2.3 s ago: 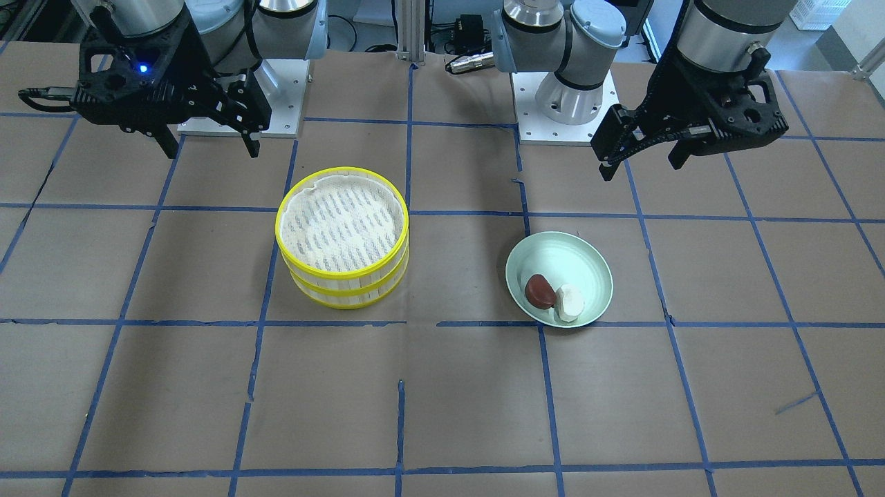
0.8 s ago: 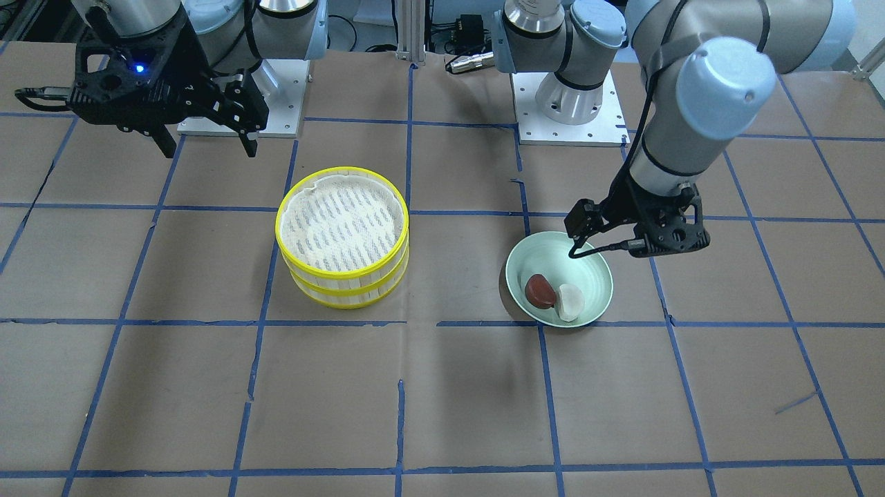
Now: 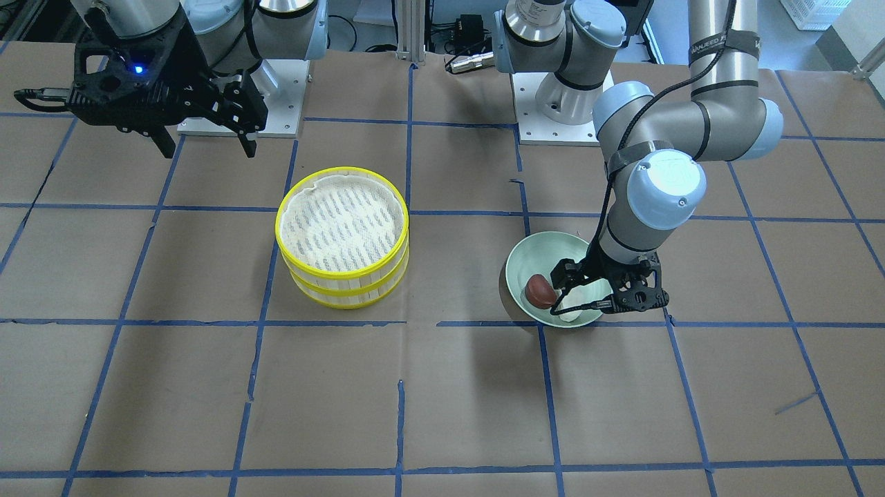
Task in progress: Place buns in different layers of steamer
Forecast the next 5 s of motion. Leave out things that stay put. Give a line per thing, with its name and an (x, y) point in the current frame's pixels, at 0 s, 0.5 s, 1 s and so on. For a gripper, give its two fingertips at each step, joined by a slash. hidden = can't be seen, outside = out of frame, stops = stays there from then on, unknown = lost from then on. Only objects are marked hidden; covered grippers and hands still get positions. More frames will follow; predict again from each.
yellow-rimmed steamer layer: (343, 229) (343, 229) (343, 229) (343, 229) (343, 229) (343, 229) (319, 229) (280, 227) (242, 226) (217, 224) (202, 221)
white bun: (570, 302) (570, 302) (570, 302) (584, 280) (598, 257) (608, 234) (575, 230) (524, 239) (477, 248) hidden hidden
robot's left gripper: (613, 283)/(563, 289) (605, 293)/(558, 299) (593, 298)/(563, 302) (577, 302)/(573, 303) (591, 273)/(588, 274) (613, 223)/(610, 224) (585, 204)/(583, 204) (545, 216)/(543, 216) (477, 240)/(475, 241) (409, 252)/(407, 253) (364, 249)/(356, 253)
robot's right gripper: (249, 152)/(176, 153) (253, 153)/(181, 155) (266, 169)/(198, 173) (292, 222)/(236, 225) (299, 226)/(250, 229) (288, 228)/(266, 229) (279, 229)/(274, 229) (260, 228)/(255, 228) (172, 219)/(166, 219) (133, 214)/(127, 213) (131, 212)/(125, 212)

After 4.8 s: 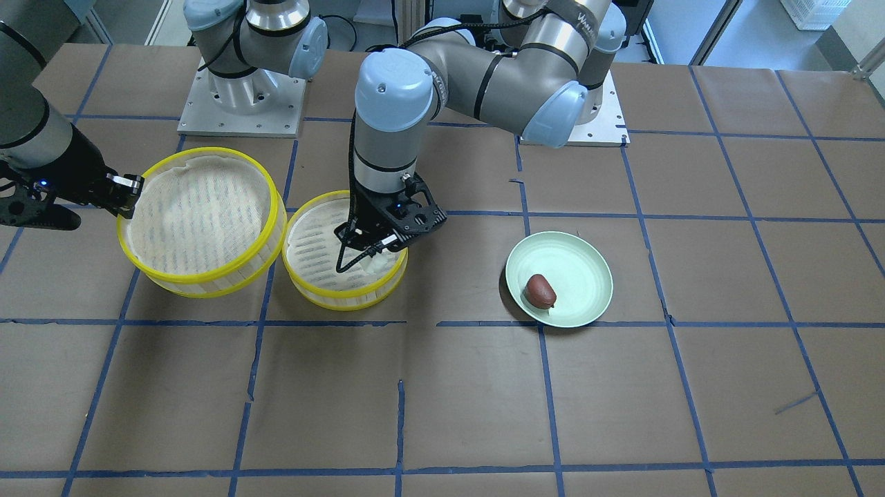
yellow-rimmed steamer layer: (202, 222) (203, 220) (208, 219) (225, 223) (242, 227) (299, 231) (338, 232) stops
robot's left gripper: (376, 250)/(374, 251) (368, 238)/(336, 257) (383, 223)/(340, 247) (394, 216)/(350, 238) (451, 248)/(398, 261) (538, 277)/(482, 282) (549, 284)/(500, 289) (571, 288)/(523, 294) (567, 288)/(520, 293) (564, 289)/(524, 293) (550, 292)/(538, 293)
robot's right gripper: (131, 213)/(126, 213) (130, 211)/(124, 210) (134, 208)/(128, 208) (146, 211)/(140, 210) (176, 221)/(171, 221) (251, 233)/(246, 233) (274, 233)/(269, 233) (279, 230)/(274, 230) (279, 229)/(274, 230) (278, 228)/(273, 229) (290, 226)/(252, 228)

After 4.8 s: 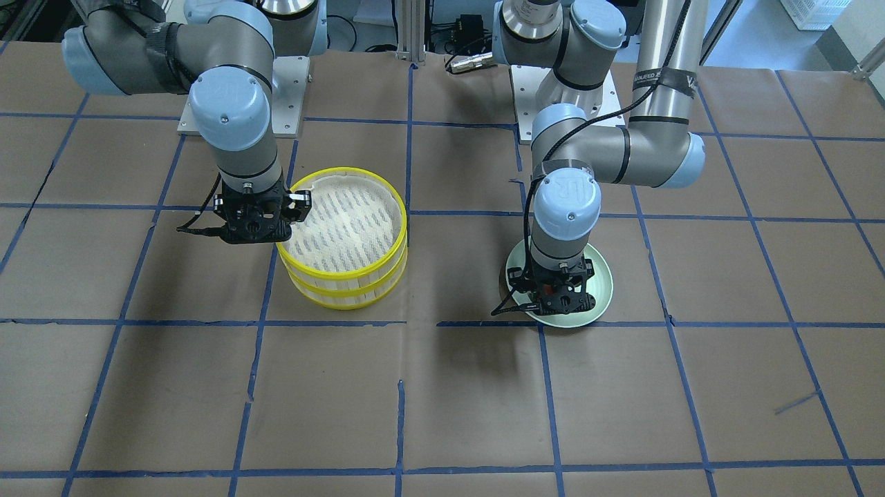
reddish-brown bun: (541, 291) (542, 282) (544, 273) (482, 252) (397, 228) (371, 229) (345, 230) (319, 232) stops
robot's left gripper: (555, 291)/(533, 294) (548, 294)/(545, 294) (555, 274)/(552, 275) (499, 242)/(495, 243) (399, 221)/(395, 222) (350, 216)/(340, 219) (369, 209)/(321, 216) (515, 252)/(455, 247) (658, 195)/(598, 195) (663, 174)/(604, 175) (635, 172)/(574, 170)
robot's right gripper: (285, 227)/(263, 228) (286, 218)/(228, 220) (253, 156)/(181, 159) (232, 142)/(157, 140) (225, 140)/(149, 135) (225, 139)/(150, 134) stops

